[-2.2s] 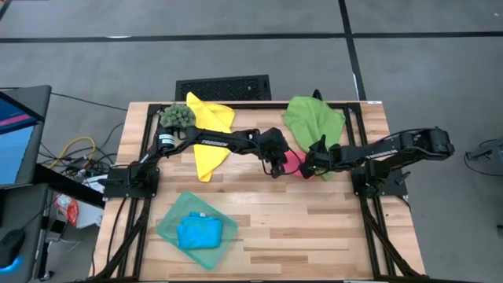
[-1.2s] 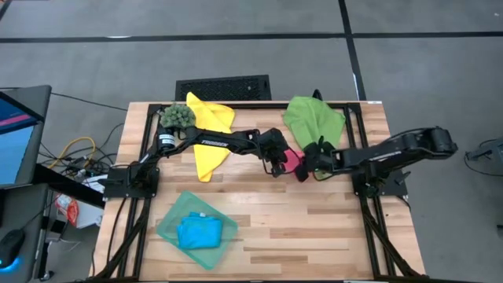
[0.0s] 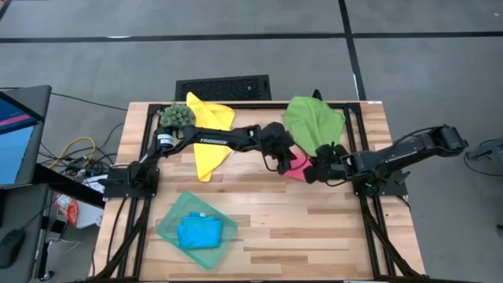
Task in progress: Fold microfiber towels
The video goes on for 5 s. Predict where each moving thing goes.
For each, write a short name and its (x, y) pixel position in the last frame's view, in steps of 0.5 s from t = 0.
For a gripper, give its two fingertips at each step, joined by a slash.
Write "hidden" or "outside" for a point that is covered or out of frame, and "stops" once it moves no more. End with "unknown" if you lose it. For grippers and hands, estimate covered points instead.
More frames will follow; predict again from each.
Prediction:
robot's left gripper: (297, 159)/(297, 159) (286, 159)/(286, 159) (285, 157)/(285, 157) (292, 157)/(292, 157) (288, 171)/(288, 171) (294, 158)/(294, 158) (290, 165)/(290, 165) (296, 159)/(296, 159) (295, 161)/(295, 161) (297, 154)/(298, 155) (296, 147)/(298, 150)
robot's right gripper: (309, 159)/(312, 157) (308, 161)/(311, 159) (303, 167)/(305, 165) (307, 167)/(310, 166) (307, 168)/(310, 166) (306, 164)/(309, 163) (305, 163)/(308, 162) (310, 164)/(313, 163) (308, 165)/(311, 164) (305, 166)/(308, 165) (303, 163)/(305, 162)

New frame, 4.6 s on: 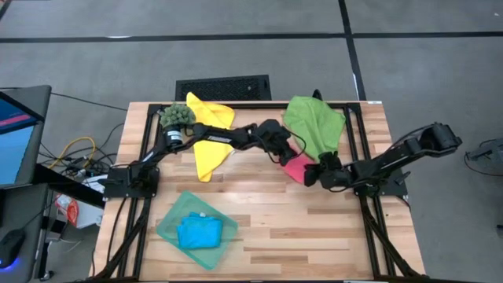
robot's left gripper: (297, 154)/(298, 155) (295, 145)/(297, 149) (287, 137)/(289, 143) (277, 136)/(281, 143) (288, 144)/(292, 151) (291, 140)/(296, 146) (291, 145)/(297, 150) (285, 145)/(294, 153) (282, 151)/(291, 159) (281, 155)/(285, 159) (289, 158)/(289, 158)
robot's right gripper: (304, 166)/(307, 165) (303, 163)/(306, 162) (303, 164)/(305, 162) (317, 153)/(321, 147) (323, 149)/(328, 143) (326, 149)/(330, 143) (326, 150)/(330, 144) stops

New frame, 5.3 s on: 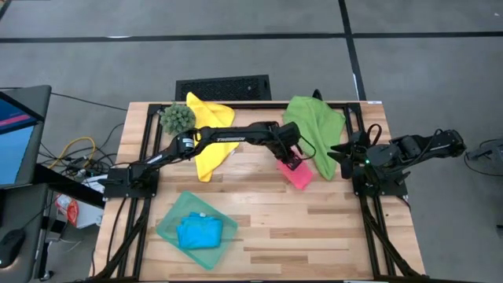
pink towel: (295, 168) (269, 190) (243, 213) (220, 228) (212, 233) (208, 233) (206, 232) stops
robot's left gripper: (292, 162)/(292, 162) (275, 163)/(275, 163) (242, 186)/(242, 186) (218, 224)/(218, 224) (207, 227)/(207, 227) (200, 222)/(200, 222) (190, 221)/(197, 225) (192, 199)/(204, 203) (214, 160)/(224, 164) (207, 156)/(216, 163) (219, 143)/(228, 151)
robot's right gripper: (327, 154)/(331, 147) (328, 153)/(332, 146) (328, 152)/(332, 146) (328, 150)/(332, 144) (328, 148)/(332, 142) (328, 148)/(332, 142) (328, 148)/(332, 142) (328, 148)/(332, 142) (327, 147)/(330, 142) (325, 145)/(329, 140) (326, 139)/(330, 135)

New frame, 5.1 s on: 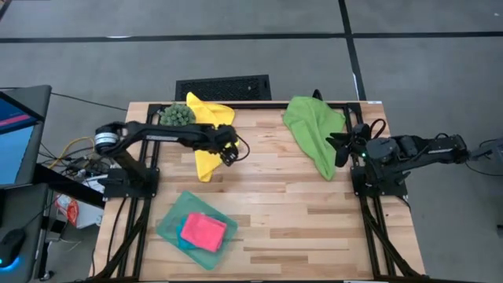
yellow towel: (211, 135) (211, 135) (211, 135) (223, 143) (235, 152) (241, 161) (240, 168) stops
robot's left gripper: (221, 143)/(229, 151) (234, 139)/(241, 148) (234, 148)/(236, 151) (248, 149)/(248, 149) (249, 154)/(249, 154) (245, 166)/(245, 166) (237, 176)/(237, 176) (237, 171)/(237, 171) (240, 169)/(240, 169) stops
robot's right gripper: (326, 139)/(330, 134) (326, 138)/(330, 134) (326, 138)/(330, 133) (314, 140)/(319, 134) (295, 142)/(298, 136) (272, 148)/(273, 141) (254, 153)/(255, 146) (249, 166)/(247, 158) stops

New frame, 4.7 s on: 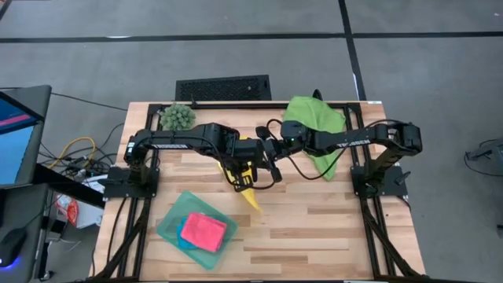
yellow towel: (241, 168) (241, 168) (240, 167) (247, 160) (255, 151) (256, 149) (256, 149) (256, 149) (255, 149) (258, 146) (261, 142)
robot's left gripper: (244, 168)/(244, 168) (243, 167)/(243, 167) (243, 163)/(243, 163) (238, 148)/(243, 155) (265, 151)/(270, 158) (278, 161)/(282, 168) (287, 168)/(290, 175) (286, 171)/(288, 178) (281, 169)/(284, 174) (283, 173)/(283, 173) (265, 155)/(265, 156)
robot's right gripper: (246, 168)/(243, 160) (246, 168)/(243, 159) (244, 162)/(243, 161) (256, 127)/(256, 127) (275, 117)/(275, 117) (279, 119)/(279, 119) (279, 120)/(279, 120) (279, 120)/(279, 120) (279, 121)/(279, 121) (278, 124)/(278, 124) (288, 112)/(288, 112)

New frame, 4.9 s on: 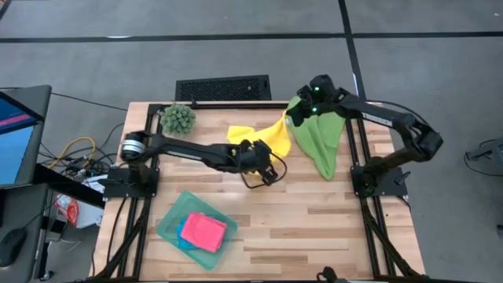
yellow towel: (261, 143) (263, 138) (262, 127) (250, 94) (254, 107) (255, 138) (251, 158) (250, 162) (249, 161) stops
robot's left gripper: (271, 160)/(271, 160) (245, 139)/(245, 139) (226, 109)/(226, 109) (209, 67)/(209, 67) (221, 100)/(221, 100) (221, 167)/(221, 167) (220, 188)/(220, 188) (217, 170)/(217, 170) (217, 154)/(217, 154) (216, 150)/(216, 150) (217, 148)/(217, 148)
robot's right gripper: (285, 113)/(285, 113) (301, 118)/(301, 118) (295, 103)/(295, 103) (287, 65)/(287, 65) (294, 107)/(294, 107) (293, 164)/(293, 163) (294, 171)/(294, 171) (289, 161)/(289, 161) (282, 145)/(282, 145) (277, 143)/(277, 143) (280, 138)/(281, 138)

